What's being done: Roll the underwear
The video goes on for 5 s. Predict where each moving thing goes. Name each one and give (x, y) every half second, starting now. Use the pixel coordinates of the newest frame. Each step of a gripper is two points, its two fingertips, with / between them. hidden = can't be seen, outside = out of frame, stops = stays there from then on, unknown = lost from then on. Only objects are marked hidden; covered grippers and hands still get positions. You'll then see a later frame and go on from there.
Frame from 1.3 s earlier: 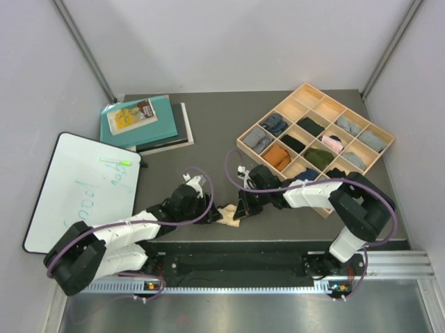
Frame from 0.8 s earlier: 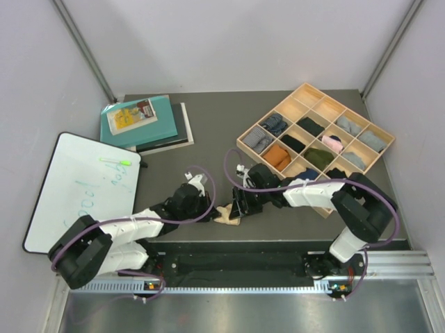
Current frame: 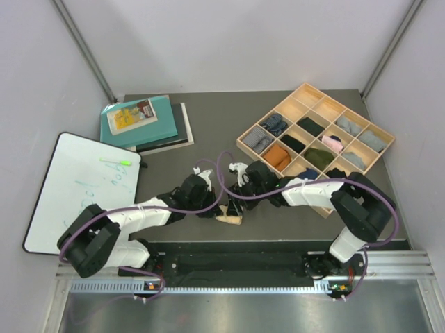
beige underwear: (229, 216) (232, 214) (253, 193) (294, 144) (317, 116) (327, 109) stops
robot's left gripper: (222, 213)/(222, 213) (222, 213)/(222, 213) (203, 195)/(222, 192) (178, 168)/(199, 163) (172, 165)/(192, 160) (167, 168)/(186, 162) (167, 169)/(186, 162) (167, 169)/(186, 162) (167, 168)/(186, 161) (164, 156)/(183, 151) (160, 150)/(180, 147)
robot's right gripper: (227, 213)/(239, 205) (231, 214)/(232, 214) (253, 194)/(254, 193) (301, 140)/(302, 140) (322, 112)/(323, 112) (326, 106)/(327, 106) (330, 113)/(331, 113) (327, 114)/(338, 113) (324, 105)/(346, 105) (319, 95)/(346, 95) (306, 157)/(331, 157)

